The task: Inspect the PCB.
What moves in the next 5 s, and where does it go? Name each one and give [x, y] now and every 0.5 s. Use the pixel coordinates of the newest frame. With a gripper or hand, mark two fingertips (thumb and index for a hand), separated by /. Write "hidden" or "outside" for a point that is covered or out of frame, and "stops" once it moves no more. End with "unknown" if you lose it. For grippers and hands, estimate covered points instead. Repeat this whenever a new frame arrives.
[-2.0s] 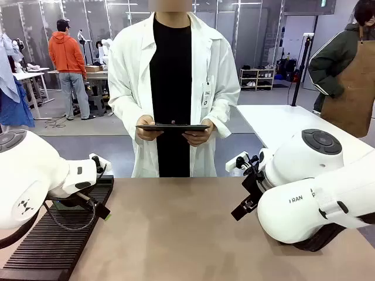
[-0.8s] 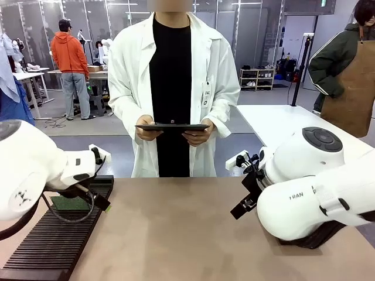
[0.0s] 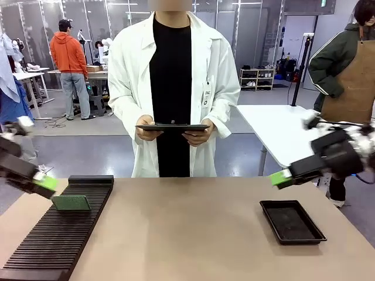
robot's left gripper: [58, 188]/[56, 195] outside outside outside outside [13, 174]/[10, 153] [34, 187]/[39, 162] [35, 188]/[40, 164] [40, 194]/[52, 169] [52, 204]/[63, 181] [51, 213]/[61, 192]
robot's right gripper: [276, 186]/[271, 181] [341, 190]/[351, 175] [357, 197]/[370, 185] [358, 200]/[371, 187] stops

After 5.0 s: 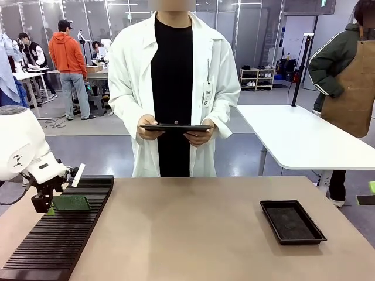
green circuit board: [70, 203] [70, 203] [70, 203] [70, 203] [62, 191] [63, 181] [80, 183] [86, 172] [92, 162] [103, 157] [106, 155]
robot's left gripper: [51, 213]/[61, 192] [58, 212]/[60, 206] [59, 209]/[60, 207] [59, 206]/[60, 205] [50, 197]/[50, 197] [59, 195]/[59, 195] [79, 198]/[79, 198] [78, 195]/[78, 195] [95, 169]/[95, 170] [111, 160]/[111, 161] [111, 161]/[111, 162]

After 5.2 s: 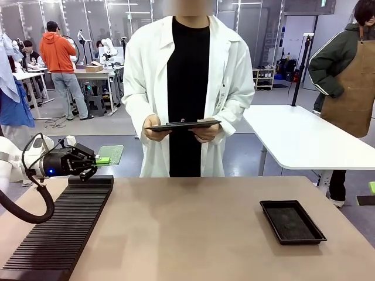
green circuit board: [106, 156] [106, 156] [106, 156] [106, 156] [107, 156] [107, 155] [114, 152] [124, 136] [143, 110] [168, 94] [184, 93]
black clipboard with paper: [182, 125] [189, 124] [196, 122] [194, 120] [186, 120] [176, 124] [174, 128] [181, 133] [184, 129] [182, 126] [181, 125]
pink pen: [182, 120] [189, 119] [195, 118] [192, 116] [184, 116] [175, 120] [173, 126] [180, 130] [184, 126] [182, 122] [181, 120]
hand on the left: [156, 125]/[171, 131] [133, 133]/[148, 137] [110, 141]/[124, 143] [104, 146]/[105, 150] [105, 148]/[99, 154] [106, 148]/[100, 153] [112, 145]/[106, 150] [122, 129]/[122, 138] [136, 106]/[145, 116] [156, 91]/[163, 98] [171, 89]/[175, 95]
hand on the right: [198, 121]/[190, 129] [202, 120]/[195, 127] [205, 119]/[200, 125] [200, 116]/[195, 123] [192, 116]/[187, 123] [188, 118]/[187, 127] [191, 121]/[191, 133] [196, 124]/[197, 139] [198, 123]/[198, 134] [198, 121]/[197, 130] [197, 120]/[197, 128]
robot's left gripper: [111, 161]/[111, 162] [111, 161]/[111, 162] [111, 161]/[111, 162] [111, 161]/[111, 162] [111, 162]/[111, 162] [110, 160]/[111, 164] [105, 152]/[109, 171] stops

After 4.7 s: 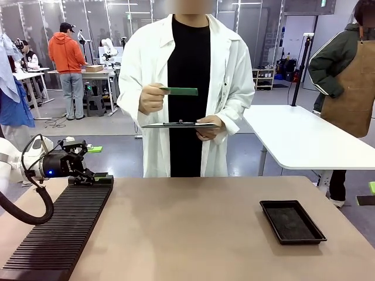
green circuit board: [179, 91] [188, 94] [190, 91] [194, 92] [199, 97] [205, 101] [219, 103] [231, 99] [236, 124] [237, 135] [237, 140]
black clipboard with paper: [181, 125] [182, 124] [190, 127] [194, 129] [196, 129] [198, 130] [210, 132] [215, 136] [211, 140] [213, 141] [217, 143]
pink pen: [180, 121] [182, 120] [188, 125] [192, 127] [195, 127] [197, 127] [208, 129] [216, 134] [212, 137] [214, 139] [217, 140]
hand on the left: [166, 87]/[169, 93] [174, 90]/[179, 96] [176, 83]/[180, 93] [180, 83]/[184, 92] [185, 86]/[189, 94] [190, 90]/[195, 96] [204, 94]/[206, 101] [214, 96]/[218, 102] [223, 120]/[221, 127] [226, 130]/[222, 138] [227, 135]/[223, 143]
hand on the right: [197, 121]/[197, 129] [197, 119]/[196, 128] [202, 121]/[201, 134] [206, 122]/[205, 136] [209, 123]/[208, 135] [212, 123]/[211, 134] [217, 124]/[216, 136] [216, 127]/[215, 140] [215, 129]/[214, 142] [219, 130]/[217, 144] [224, 132]/[222, 145]
robot's left gripper: [104, 151]/[108, 174] [97, 147]/[102, 170] [6, 154]/[21, 180] outside outside stops
robot's right gripper: [358, 201]/[371, 187] [358, 201]/[371, 187] [358, 201]/[371, 187] [358, 201]/[371, 187] [358, 201]/[371, 187] [358, 201]/[371, 187] [358, 201]/[371, 187] [358, 201]/[371, 187] [356, 201]/[370, 188] [356, 185]/outside [308, 161]/[318, 125]

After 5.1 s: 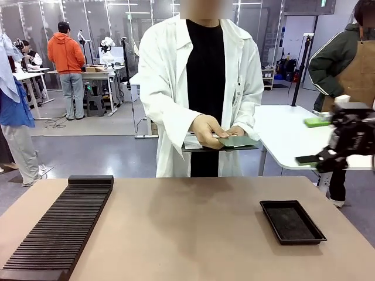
black clipboard with paper: [218, 143] [219, 144] [219, 144] [219, 144] [218, 143] [218, 143] [218, 142] [216, 143] [214, 144] [210, 144] [200, 143]
pink pen: [217, 140] [218, 141] [218, 142] [218, 142] [218, 141] [217, 140] [216, 140] [214, 141] [212, 142] [208, 142] [199, 142]
hand on the left: [227, 136]/[223, 145] [228, 137]/[224, 146] [227, 138]/[223, 147] [228, 137]/[224, 147] [227, 136]/[223, 146] [227, 135]/[222, 144] [226, 133]/[221, 144] [220, 126]/[220, 144] [214, 119]/[219, 144] [202, 118]/[216, 144] [189, 124]/[196, 138]
hand on the right: [226, 132]/[223, 146] [227, 133]/[224, 146] [226, 133]/[224, 147] [226, 133]/[224, 147] [226, 133]/[224, 146] [226, 132]/[223, 146] [225, 132]/[223, 146] [223, 132]/[221, 146] [221, 132]/[220, 146] [215, 131]/[215, 145] [207, 131]/[208, 144]
robot's right gripper: [298, 160]/[306, 124] [258, 160]/[261, 125] [239, 158]/[240, 133] [234, 152]/[234, 139] [234, 146]/[234, 145] stops

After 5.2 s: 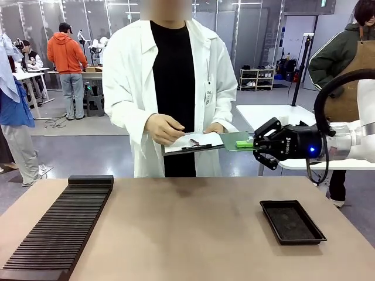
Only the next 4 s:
green circuit board: [240, 141] [264, 165] [285, 192] [288, 204] [287, 210] [289, 213] [291, 216] [293, 219] [294, 223]
black clipboard with paper: [195, 142] [179, 137] [182, 132] [190, 130] [195, 130] [190, 130] [185, 130] [186, 129] [199, 126]
pink pen: [195, 142] [178, 135] [179, 121] [187, 106] [192, 111] [181, 111] [171, 110] [168, 106] [177, 95]
hand on the left: [183, 128]/[184, 135] [184, 133]/[179, 138] [182, 121]/[178, 126] [188, 102]/[188, 112] [192, 106]/[193, 117] [182, 105]/[183, 116] [173, 104]/[172, 114] [170, 100]/[170, 108] [178, 90]/[181, 96]
hand on the right: [204, 132]/[205, 144] [197, 127]/[199, 140] [200, 124]/[200, 134] [205, 123]/[205, 133] [209, 124]/[208, 134] [203, 124]/[202, 134] [198, 124]/[197, 134] [198, 123]/[197, 133] [207, 122]/[203, 130]
robot's right gripper: [236, 147]/[236, 146] [265, 175]/[265, 174] [285, 201]/[284, 200] [286, 215]/[286, 214] [284, 219]/[284, 219] [286, 224]/[279, 218] [290, 223]/[279, 214] [306, 222]/[285, 209] [313, 223]/[290, 211]

